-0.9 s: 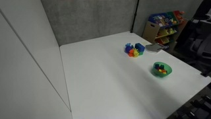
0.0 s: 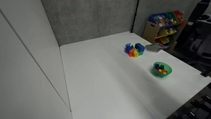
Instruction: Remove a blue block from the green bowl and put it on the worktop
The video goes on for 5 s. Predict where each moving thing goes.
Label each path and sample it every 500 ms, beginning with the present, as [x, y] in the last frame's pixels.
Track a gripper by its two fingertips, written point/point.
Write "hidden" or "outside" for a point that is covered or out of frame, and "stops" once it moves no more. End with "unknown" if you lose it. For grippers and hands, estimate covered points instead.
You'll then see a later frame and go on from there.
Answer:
gripper: [192, 27]/[187, 31] [178, 38]/[172, 42] [173, 48]/[167, 53] [173, 56]/[166, 60] [174, 59]/[166, 63] [172, 61]/[164, 64] [168, 63]/[159, 65] [167, 65]/[158, 66] [166, 67]/[158, 68] [163, 66]/[160, 67] [163, 64]/[160, 64]

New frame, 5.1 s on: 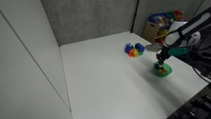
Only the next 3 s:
dark teal block: [161, 63] [154, 65] [149, 76] [147, 80] stops
gripper: [162, 63]/[159, 63] [155, 65]/[152, 65] [149, 74]/[147, 75] [149, 80]/[146, 81] [153, 76]/[145, 79] [161, 65]/[152, 68] [175, 53]/[167, 57]

